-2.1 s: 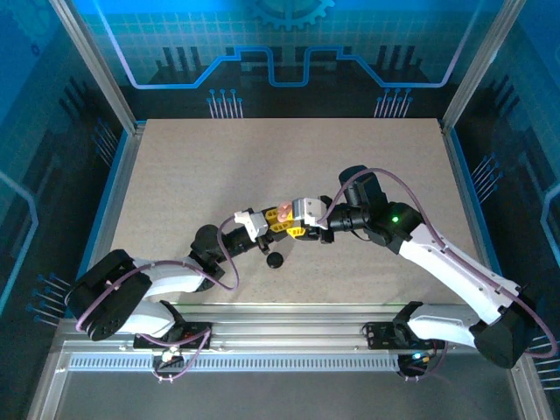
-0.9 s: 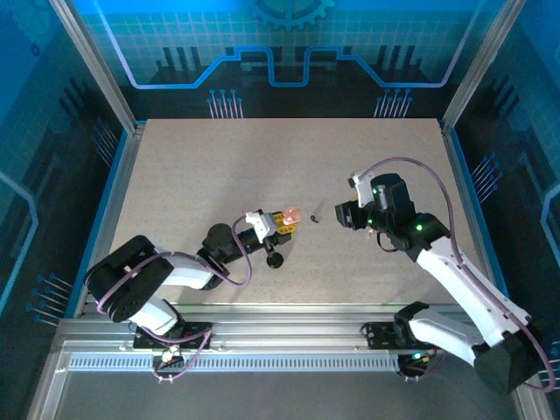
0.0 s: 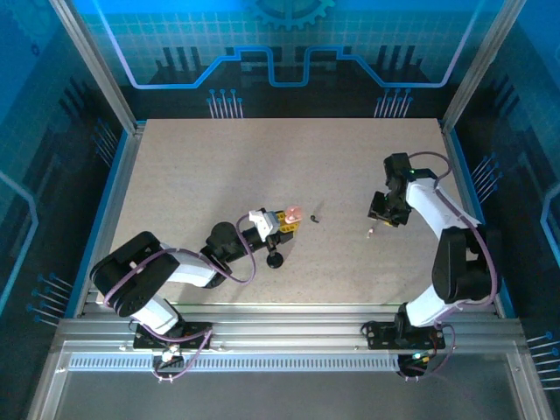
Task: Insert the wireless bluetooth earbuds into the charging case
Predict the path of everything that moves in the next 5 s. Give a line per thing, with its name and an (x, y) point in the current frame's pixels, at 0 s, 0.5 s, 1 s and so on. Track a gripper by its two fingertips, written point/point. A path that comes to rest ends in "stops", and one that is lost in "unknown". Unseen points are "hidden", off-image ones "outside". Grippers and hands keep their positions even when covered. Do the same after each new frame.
pink charging case: (293, 215) (293, 215) (293, 215) (293, 215) (293, 215) (295, 214) (301, 211) (305, 210) (306, 207) (306, 205) (305, 202)
pink earbud: (370, 232) (370, 232) (370, 232) (370, 232) (370, 232) (365, 228) (350, 217) (336, 208) (327, 204) (321, 202) (315, 201)
robot's left gripper: (295, 217)/(298, 222) (295, 217)/(298, 222) (295, 217)/(298, 222) (295, 217)/(298, 222) (295, 217)/(298, 222) (298, 216)/(300, 220) (303, 216)/(306, 220) (308, 213)/(311, 217) (309, 212)/(312, 216) (309, 210)/(312, 214) (310, 207)/(313, 210)
robot's right gripper: (374, 218)/(384, 222) (371, 226)/(381, 229) (369, 228)/(377, 230) (369, 229)/(376, 231) (369, 229)/(374, 230) (369, 222)/(374, 224) (352, 210)/(357, 212) (337, 202)/(341, 203) (324, 194)/(328, 196) (317, 192)/(321, 194) (315, 191)/(319, 192)

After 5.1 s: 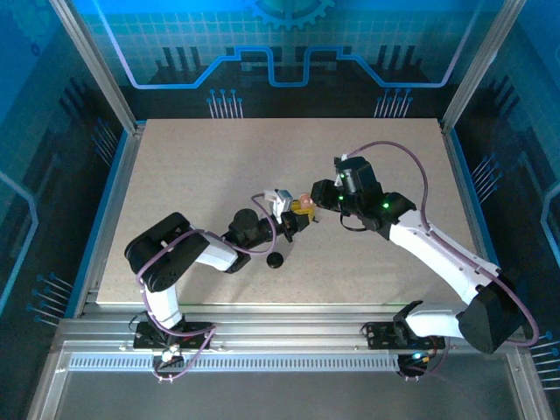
robot's right gripper: (314, 191)/(318, 192) (315, 193)/(319, 194) (317, 184)/(321, 186) (315, 181)/(319, 182) (313, 182)/(317, 183) (314, 186)/(319, 187) (315, 185)/(325, 187) (323, 191)/(333, 189) (325, 204)/(334, 196) (326, 229)/(331, 212) (320, 229)/(324, 210)

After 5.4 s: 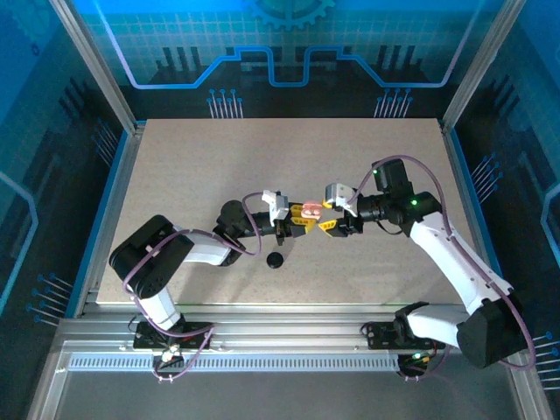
pink charging case: (312, 210) (312, 214) (312, 214) (312, 214) (316, 214) (332, 212) (343, 210) (353, 209) (364, 208) (367, 207) (368, 207)
robot's left gripper: (314, 215)/(315, 220) (315, 217)/(316, 222) (315, 217)/(316, 222) (315, 216)/(316, 221) (311, 205)/(316, 227) (295, 197)/(307, 212) (284, 196)/(301, 206) (289, 196)/(307, 207) stops
robot's right gripper: (320, 225)/(321, 208) (328, 221)/(328, 203) (317, 219)/(317, 205) (314, 216)/(314, 209) (317, 217)/(317, 211) (331, 210)/(332, 206) (355, 203)/(356, 201) (366, 202)/(367, 200) (365, 204)/(367, 202) (369, 201)/(373, 198) (369, 202)/(373, 199)

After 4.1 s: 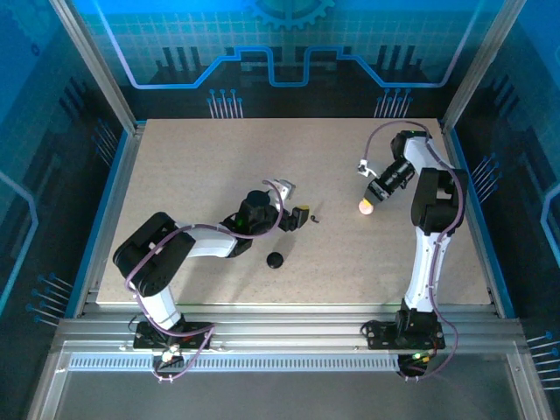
robot's left gripper: (288, 196)/(307, 208) (290, 195)/(308, 207) (291, 194)/(309, 206) (295, 191)/(314, 204) (296, 189)/(316, 200) (278, 206)/(301, 210) (265, 244)/(287, 249) (263, 250)/(284, 262) (263, 250)/(279, 263) (264, 254)/(280, 266) (266, 257)/(278, 265)
robot's right gripper: (365, 204)/(367, 201) (369, 202)/(373, 199) (369, 201)/(373, 198) (372, 194)/(377, 190) (373, 185)/(380, 181) (348, 198)/(357, 194) (338, 210)/(350, 207) (342, 207)/(355, 204) (344, 208)/(357, 204) (348, 208)/(361, 204) (351, 209)/(363, 206)

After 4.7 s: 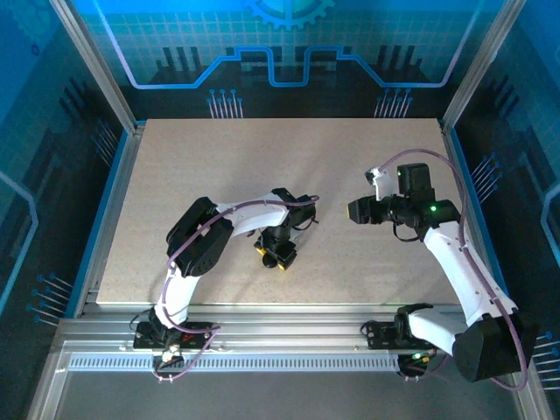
black round charging case: (270, 260) hidden hidden hidden hidden hidden hidden hidden hidden (323, 218) (323, 217)
robot's left gripper: (265, 255)/(279, 266) (263, 257)/(274, 265) (272, 244)/(280, 254) (292, 237)/(297, 248) (301, 234)/(303, 247) (304, 234)/(306, 247) (305, 232)/(307, 245) (304, 230)/(307, 243) (303, 222)/(309, 249) (297, 212)/(305, 242) (299, 222)/(302, 247)
robot's right gripper: (349, 208)/(362, 205) (352, 210)/(365, 208) (362, 213)/(372, 215) (354, 217)/(360, 220) (328, 225)/(334, 229) (315, 229)/(322, 233) (304, 234)/(312, 237) (302, 238)/(307, 240) (307, 234)/(309, 235) (328, 222)/(330, 221) (328, 220)/(329, 216)

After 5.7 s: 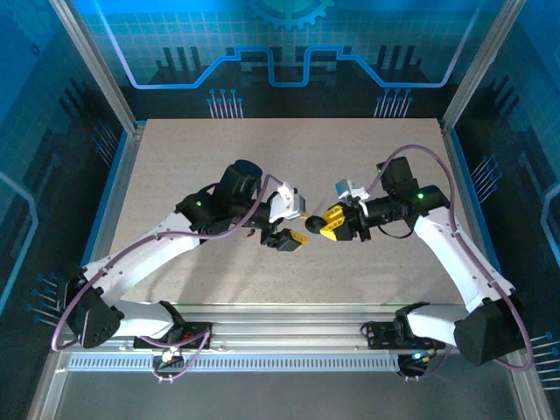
black round charging case: (316, 225) (316, 221) (316, 217) (315, 214) (315, 214) (313, 218) (308, 224) (307, 225) (306, 222) (306, 220) (297, 204)
robot's left gripper: (307, 217)/(308, 240) (309, 219)/(309, 239) (312, 219)/(312, 231) (314, 215)/(314, 226) (316, 215)/(316, 225) (314, 218)/(314, 224) (305, 227)/(305, 233) (305, 226)/(305, 231) (304, 224)/(305, 229) (304, 224)/(304, 230) (287, 202)/(289, 206)
robot's right gripper: (322, 230)/(321, 225) (324, 228)/(322, 223) (323, 223)/(322, 218) (323, 221)/(321, 215) (322, 220)/(321, 215) (323, 222)/(321, 210) (320, 221)/(323, 203) (311, 226)/(313, 207) (309, 222)/(312, 204) (314, 205)/(320, 189) (318, 190)/(329, 174)

